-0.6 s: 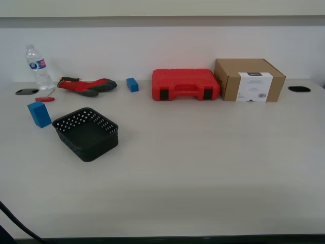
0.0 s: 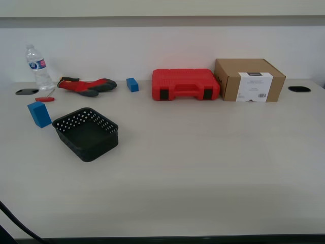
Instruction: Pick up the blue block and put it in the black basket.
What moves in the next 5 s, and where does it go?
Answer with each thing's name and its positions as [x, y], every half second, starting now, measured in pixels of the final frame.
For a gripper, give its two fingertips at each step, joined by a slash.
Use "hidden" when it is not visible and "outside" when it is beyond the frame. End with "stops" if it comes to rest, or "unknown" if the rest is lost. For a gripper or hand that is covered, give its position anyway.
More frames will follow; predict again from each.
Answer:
blue block: [39, 114] [39, 114] [39, 114] [39, 114] [39, 114] [37, 116] [41, 78] [59, 90] [79, 119] [92, 131] [99, 128]
robot's left gripper: outside [27, 25]/[27, 25] [36, 94]/[36, 94] [33, 100]/[33, 100] [29, 97]/[44, 102] [41, 122]/[49, 124] [38, 78]/[47, 79] [80, 100]/[89, 103] [84, 124]/[93, 126] [80, 128]/[102, 129] [93, 105]/[93, 105]

